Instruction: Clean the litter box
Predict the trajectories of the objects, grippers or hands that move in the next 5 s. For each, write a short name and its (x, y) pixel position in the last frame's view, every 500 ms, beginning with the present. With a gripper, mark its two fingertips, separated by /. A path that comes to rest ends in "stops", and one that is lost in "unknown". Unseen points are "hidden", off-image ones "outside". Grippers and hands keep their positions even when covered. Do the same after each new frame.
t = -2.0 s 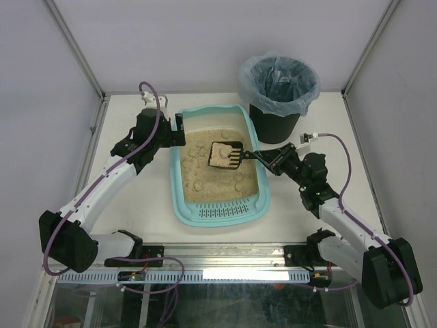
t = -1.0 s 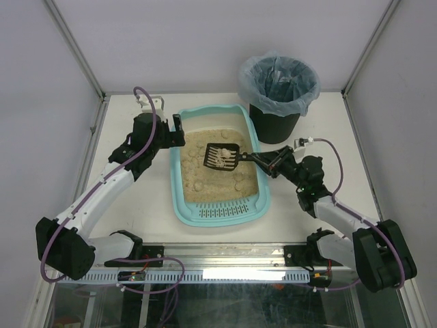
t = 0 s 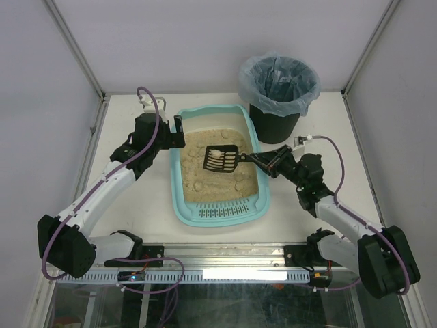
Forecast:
black slotted litter scoop: (227, 159) (227, 160) (227, 153) (233, 132) (240, 111) (254, 90) (293, 73) (298, 72) (288, 72) (295, 61) (276, 70)
beige litter clump: (216, 154) (224, 154) (223, 150) (225, 131) (227, 112) (237, 93) (276, 78) (285, 80) (274, 80) hidden hidden
robot's left gripper: (158, 134)/(183, 134) (159, 136)/(183, 135) (157, 135)/(182, 135) (155, 136)/(180, 135) (154, 136)/(179, 135) (153, 137)/(178, 137) (155, 139)/(179, 138) (157, 141)/(182, 141) stops
robot's right gripper: (251, 154)/(251, 155) (251, 156)/(251, 157) (251, 149)/(251, 150) (255, 144)/(255, 145) (257, 132)/(257, 133) (281, 87)/(281, 89) (314, 74)/(315, 76) (317, 70)/(319, 71) (296, 75)/(299, 74) (306, 67)/(309, 66) (295, 71)/(297, 70)

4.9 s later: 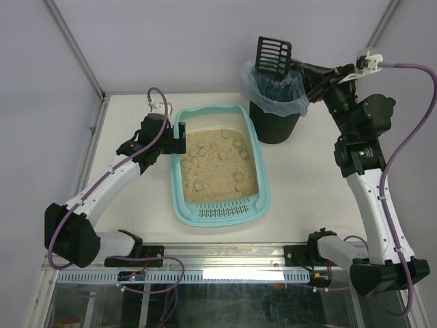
black slotted litter scoop: (282, 60) (243, 127) (234, 139) (236, 143) (235, 147) (229, 149) (221, 150) (219, 153) (211, 157) (210, 163) (213, 164)
beige litter clump: (223, 155) (223, 155) (223, 155) (223, 155) (223, 155) (220, 155) (213, 156) (211, 157) (203, 159) (203, 164) (206, 163)
robot's left gripper: (160, 142)/(183, 143) (160, 143)/(184, 144) (161, 143)/(184, 143) (161, 143)/(184, 143) (161, 143)/(184, 143) (161, 143)/(184, 144) (164, 143)/(183, 144) (172, 146)/(181, 146) stops
robot's right gripper: (301, 64)/(303, 64) (259, 116)/(261, 116) (239, 124)/(242, 124) (236, 131)/(239, 130) (230, 133)/(233, 132) (223, 134)/(226, 133) (221, 137)/(223, 137) (222, 140)/(224, 140) (217, 148)/(219, 148) (220, 161)/(221, 162) (227, 164)/(228, 164)

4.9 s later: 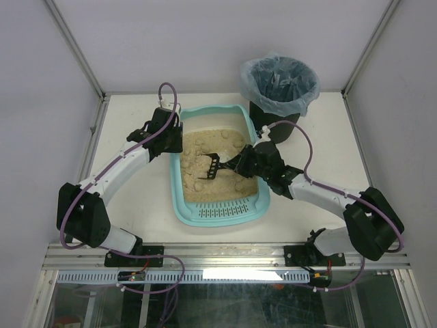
black slotted litter scoop: (212, 166) (224, 155) (228, 153) (232, 150) (231, 150) stops
beige litter clump: (204, 165) (215, 152) (218, 150) (223, 146) (223, 148) (221, 148) (220, 147) (225, 142) (227, 141) (223, 146) (218, 155)
robot's right gripper: (225, 164)/(227, 164) (241, 155)/(242, 156) (247, 154)/(248, 155) (252, 152)/(252, 153) (252, 153)/(252, 154) (250, 154)/(250, 155) (252, 151)/(252, 153) (252, 152)/(252, 153) (255, 150)/(255, 152) (253, 151)/(253, 152) (251, 152)/(252, 153)

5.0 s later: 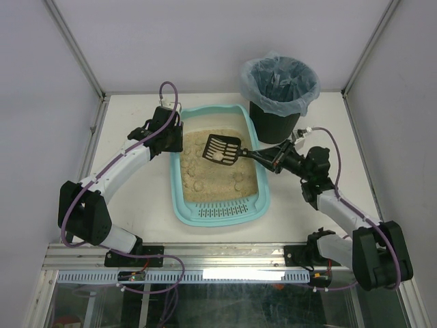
black slotted litter scoop: (228, 150) (225, 152) (242, 109) (281, 80) (298, 74) (292, 75) (278, 76) (264, 80) (237, 126) (237, 136) (234, 144)
beige litter clump: (218, 156) (215, 159) (229, 113) (269, 85) (288, 79) hidden hidden hidden hidden hidden hidden
robot's right gripper: (252, 152)/(252, 153) (250, 152)/(250, 153) (267, 113)/(267, 114) (309, 78)/(310, 80) (313, 79)/(315, 81) (293, 80)/(296, 80) (297, 75)/(300, 74) (288, 79)/(291, 79) (243, 128)/(245, 128) (239, 132)/(242, 132) (234, 139)/(236, 138)

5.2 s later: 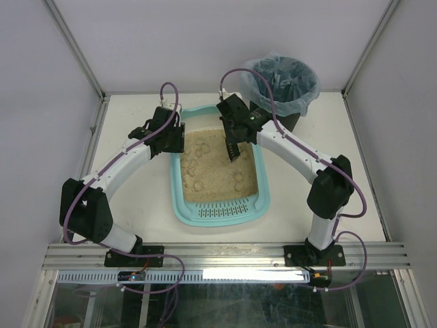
black slotted litter scoop: (232, 146) (219, 147) (219, 147) (216, 146) (205, 150) (209, 153) (219, 156) (229, 158) (231, 154) (231, 149) (235, 146)
beige litter clump: (206, 148) (206, 148) (205, 148) (204, 148) (199, 150) (203, 152) (214, 153) (224, 154) (225, 150) (226, 145) (231, 142)
robot's right gripper: (232, 139)/(235, 138) (223, 141)/(225, 140) (224, 138)/(226, 138) (221, 132)/(224, 132) (212, 138)/(214, 138) (217, 150)/(219, 150) (232, 157)/(234, 158) (246, 158)/(247, 159) (250, 156)/(251, 158) (252, 153)/(252, 155) (258, 151)/(258, 152)

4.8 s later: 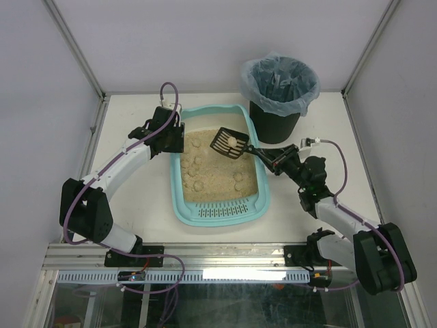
black slotted litter scoop: (236, 145) (234, 149) (235, 146) (257, 95) (283, 74) (299, 65) (274, 80) (233, 120) (239, 142) (239, 154) (231, 160)
beige litter clump: (232, 141) (229, 143) (229, 140) (251, 88) (269, 75) hidden hidden hidden hidden hidden hidden
robot's right gripper: (257, 150)/(257, 151) (256, 152)/(256, 153) (256, 148)/(257, 149) (276, 103)/(276, 104) (307, 79)/(308, 80) (312, 68)/(314, 68) (312, 65)/(315, 65) (247, 118)/(249, 118) (244, 141)/(246, 141) (240, 145)/(243, 145) (232, 151)/(234, 151)

